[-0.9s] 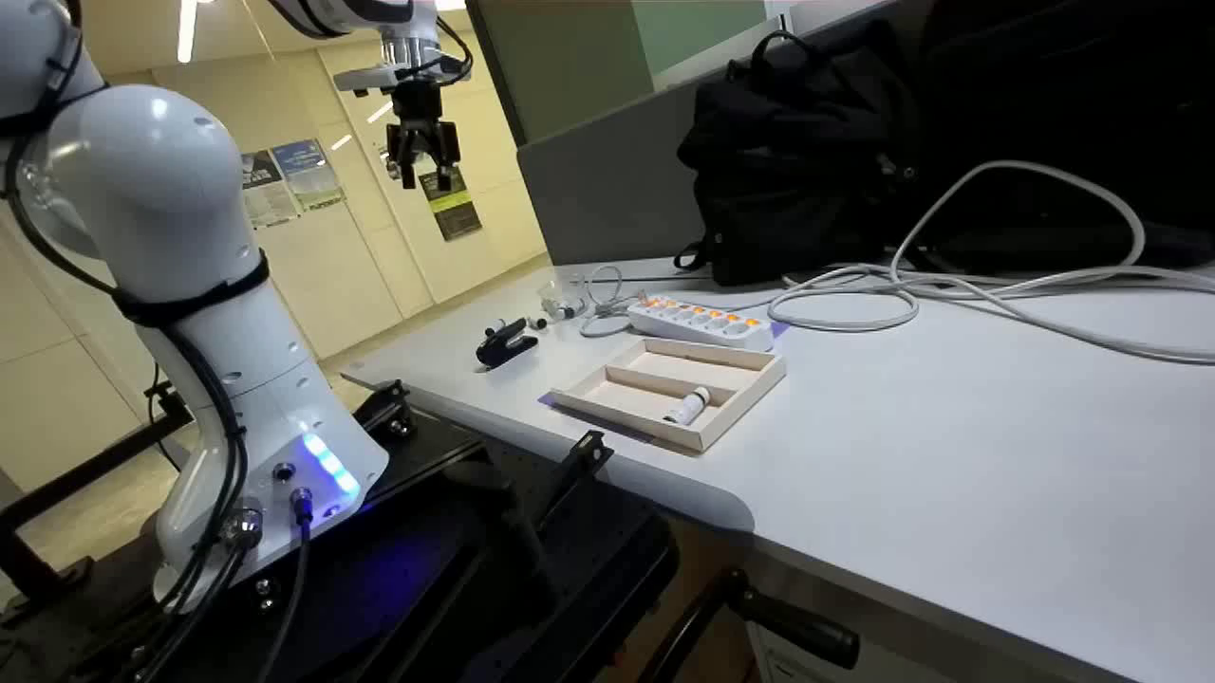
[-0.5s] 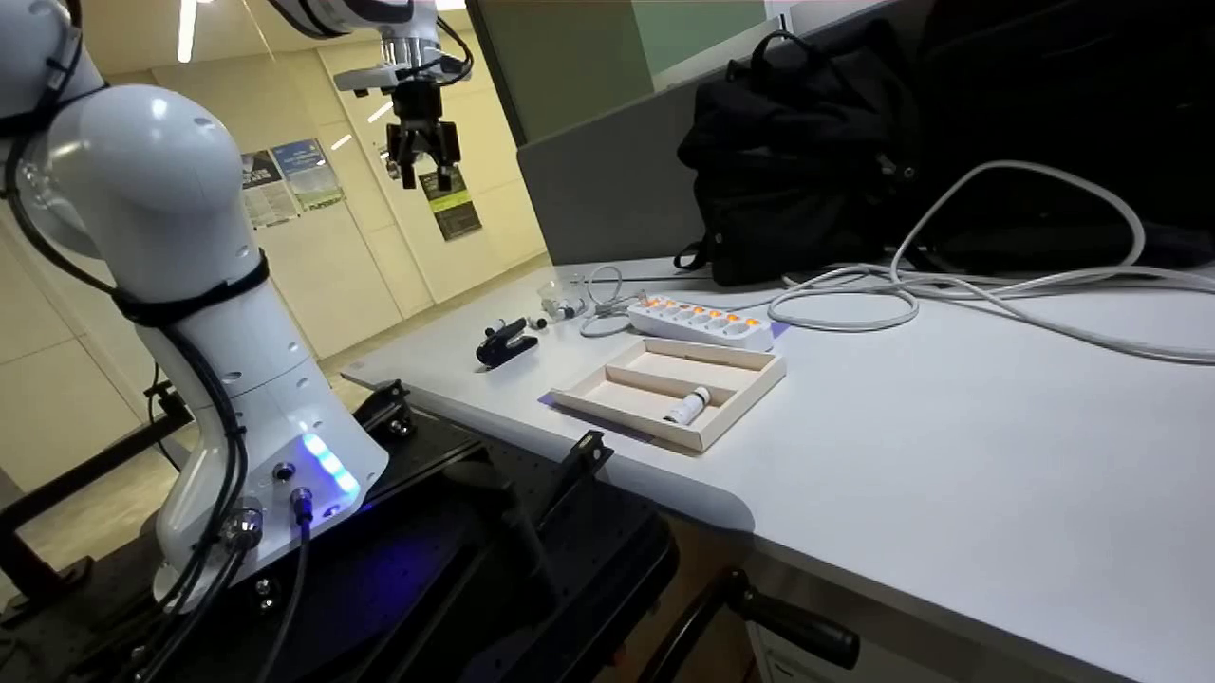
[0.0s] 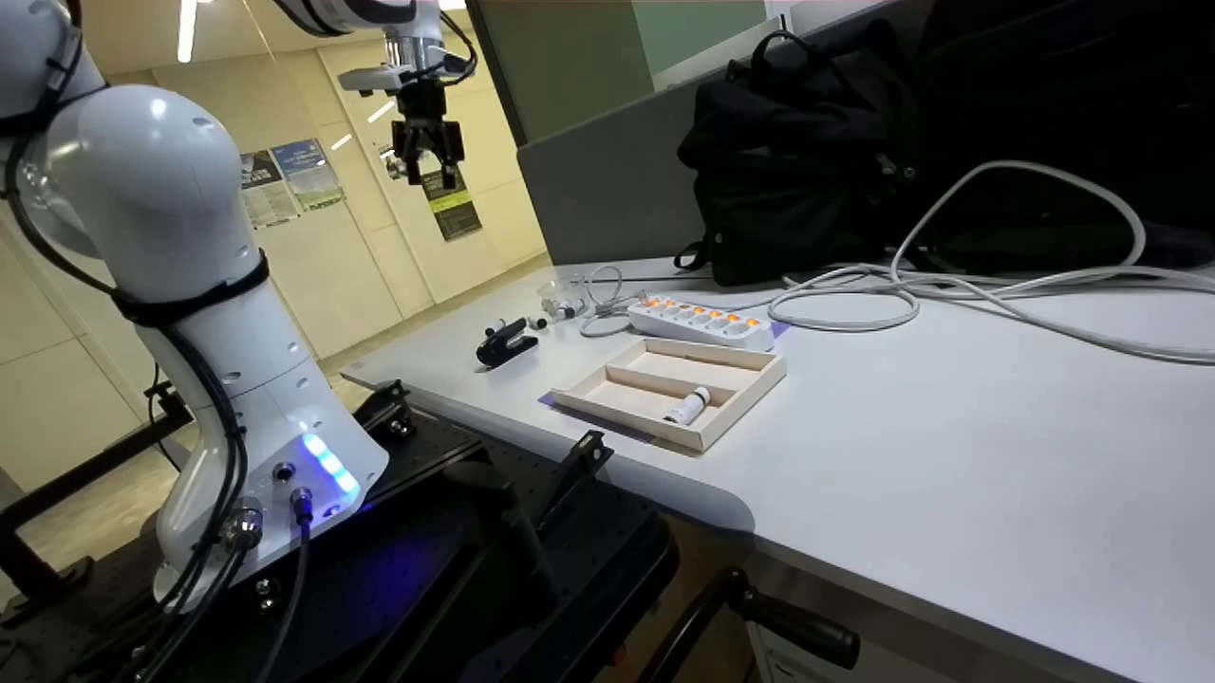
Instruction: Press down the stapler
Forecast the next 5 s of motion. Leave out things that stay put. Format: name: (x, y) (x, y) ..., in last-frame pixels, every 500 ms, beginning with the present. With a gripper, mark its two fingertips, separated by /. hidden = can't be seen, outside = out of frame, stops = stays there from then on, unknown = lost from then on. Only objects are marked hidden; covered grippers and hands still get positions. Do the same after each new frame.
gripper: (450, 188)/(417, 184) (512, 187)/(490, 171) (512, 202)/(506, 194) (483, 222)/(483, 222) (481, 238)/(480, 237) (502, 236)/(501, 236) (513, 230)/(513, 230) (516, 234)/(516, 234) (513, 259)/(513, 259) (521, 284)/(520, 284) (526, 305)/(526, 305)

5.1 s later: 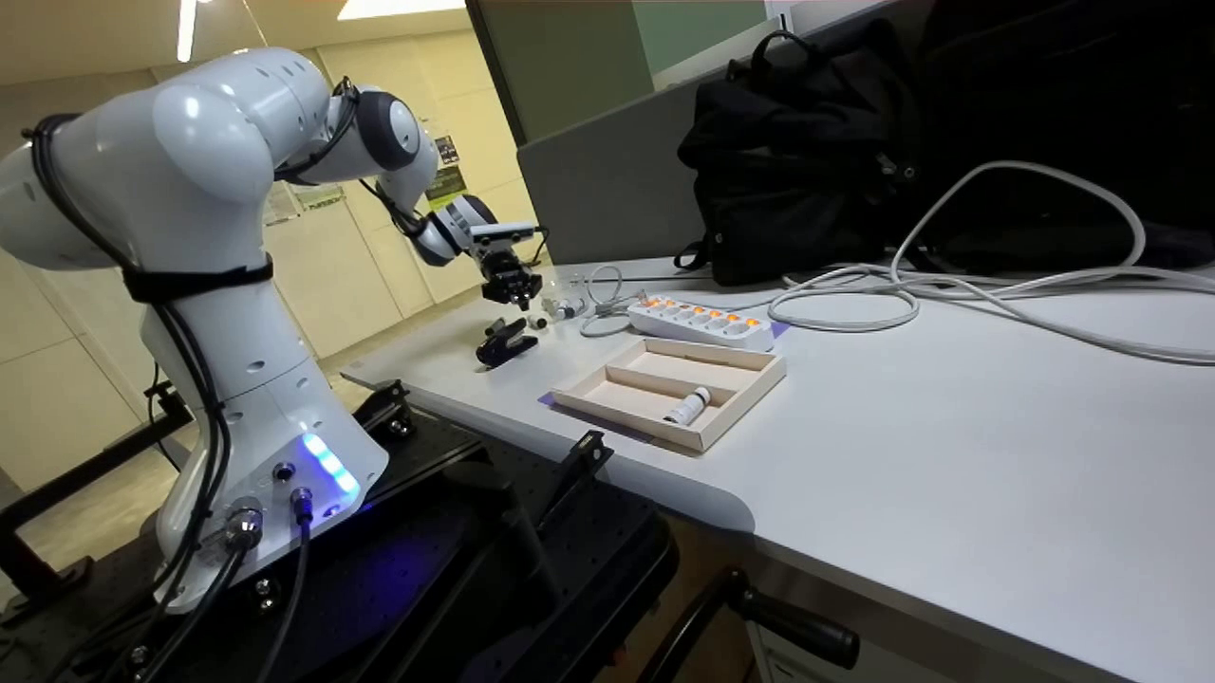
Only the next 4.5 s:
gripper: (526, 307)/(525, 307) (521, 322)/(520, 322) (522, 332)/(522, 332) (520, 331)/(520, 331) (519, 338)/(519, 338) (514, 346)/(514, 346) (514, 346)/(514, 346) (514, 346)/(514, 346) (505, 331)/(504, 331) (493, 283)/(491, 283)

